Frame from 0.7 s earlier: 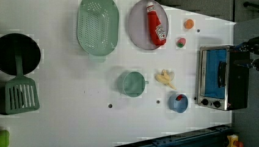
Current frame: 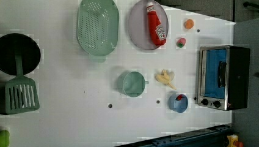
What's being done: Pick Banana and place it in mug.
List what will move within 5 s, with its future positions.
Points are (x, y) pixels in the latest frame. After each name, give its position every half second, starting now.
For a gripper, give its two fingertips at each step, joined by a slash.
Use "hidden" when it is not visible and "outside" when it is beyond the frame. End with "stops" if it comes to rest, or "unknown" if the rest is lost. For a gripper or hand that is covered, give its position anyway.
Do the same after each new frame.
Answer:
peeled toy banana: (165, 79) (165, 79) (165, 79) (165, 79) (165, 79) (169, 77) (185, 80) (175, 90) (162, 97) (136, 92) (132, 88)
black robot gripper: outside outside outside (167, 72)/(173, 82) (167, 75)/(169, 82) (173, 74)/(174, 79) (190, 76)/(191, 83) (181, 85)/(182, 93) (168, 91)/(170, 100) (141, 87)/(143, 95) (135, 84)/(139, 94)

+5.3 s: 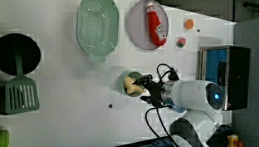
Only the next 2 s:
black robot gripper: (132, 83)/(140, 98) (147, 75)/(157, 94) (212, 65)/(221, 88) outside outside

